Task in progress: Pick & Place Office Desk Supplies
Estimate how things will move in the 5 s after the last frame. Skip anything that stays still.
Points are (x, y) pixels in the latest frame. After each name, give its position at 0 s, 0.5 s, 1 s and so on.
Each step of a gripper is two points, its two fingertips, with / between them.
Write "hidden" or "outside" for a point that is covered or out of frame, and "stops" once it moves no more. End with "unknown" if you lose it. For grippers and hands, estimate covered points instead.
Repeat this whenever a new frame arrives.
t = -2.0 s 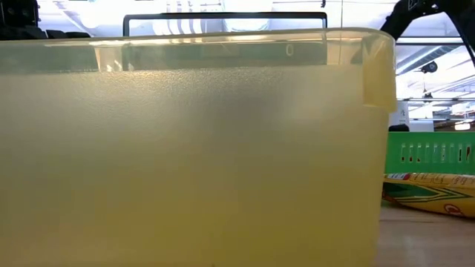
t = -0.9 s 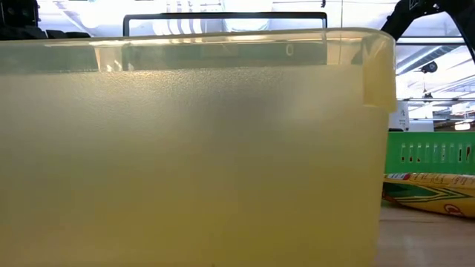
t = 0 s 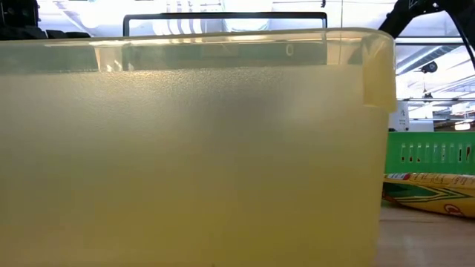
robot's right gripper: (350, 160)/(359, 162) (358, 157)/(366, 157) (364, 161)/(372, 160) (359, 159)/(367, 159) (365, 154)/(372, 152) (379, 153)/(387, 150) (379, 162)/(385, 159) (376, 167)/(381, 164) (383, 168)/(387, 165) (383, 171)/(387, 169) (383, 171)/(386, 169)

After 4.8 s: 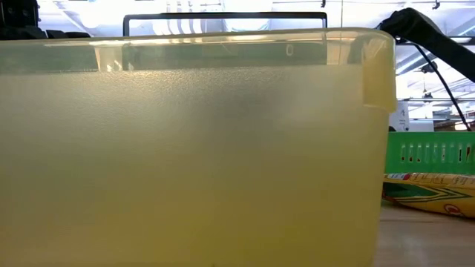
robot's right gripper: (383, 171)/(387, 169) (383, 171)/(383, 171) (380, 164)/(380, 164) (350, 124)/(350, 124) (339, 86)/(339, 86) (347, 85)/(347, 85) (377, 83)/(377, 83) (402, 132)/(402, 132) (404, 149)/(404, 149) (397, 135)/(390, 137) (425, 114)/(409, 120)

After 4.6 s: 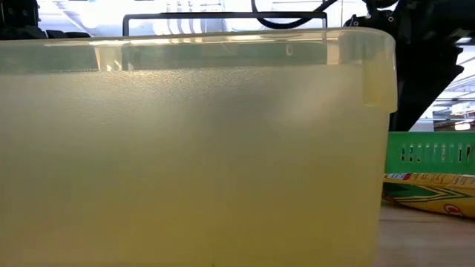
robot's right gripper: (397, 134)/(389, 136) (437, 110)/(419, 117) (406, 96)/(393, 99) (354, 48)/(347, 54) (330, 34)/(322, 40) (322, 42)/(319, 45) (353, 27)/(349, 33) (352, 29)/(350, 35) (348, 38)/(346, 42) (342, 31)/(338, 37) outside/(342, 5)

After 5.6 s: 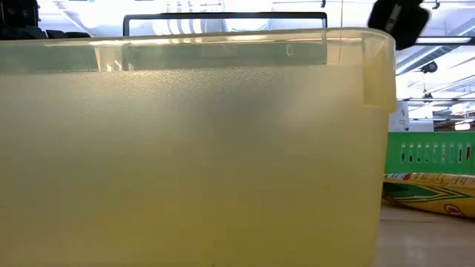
yellow and green snack bag: (439, 194) (439, 194) (439, 194) (439, 194) (439, 194) (438, 195) (435, 195) (411, 113) (372, 0) (283, 0) (247, 8)
green plastic basket: (426, 163) (426, 163) (426, 163) (426, 163) (426, 163) (419, 154) (416, 151) (416, 157) (417, 164) stops
black-framed glossy screen: (225, 67) (225, 67) (225, 67) (225, 67) (225, 67) (225, 67) (225, 67) (225, 67) (225, 67) (223, 67) (191, 68)
robot's right gripper: outside (377, 5)/(381, 19) (416, 61)/(429, 74) (420, 81)/(446, 102) (441, 143)/(474, 163) (447, 199)/outside (454, 197)/outside (466, 181)/outside outside outside/(285, 21) (250, 13)/(248, 36)

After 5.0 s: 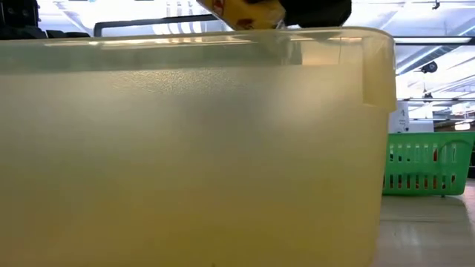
yellow and green snack bag: (249, 4) (231, 66) (230, 100) (212, 222) stops
robot's right gripper: (249, 13)/(248, 35) (266, 78)/(262, 97) (252, 78)/(258, 106) (241, 66)/(255, 110) outside/(394, 47) outside outside outside outside outside outside

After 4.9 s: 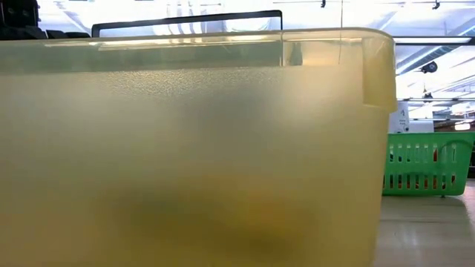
green and blue box: hidden hidden hidden hidden hidden hidden hidden hidden (474, 85) (442, 41) hidden

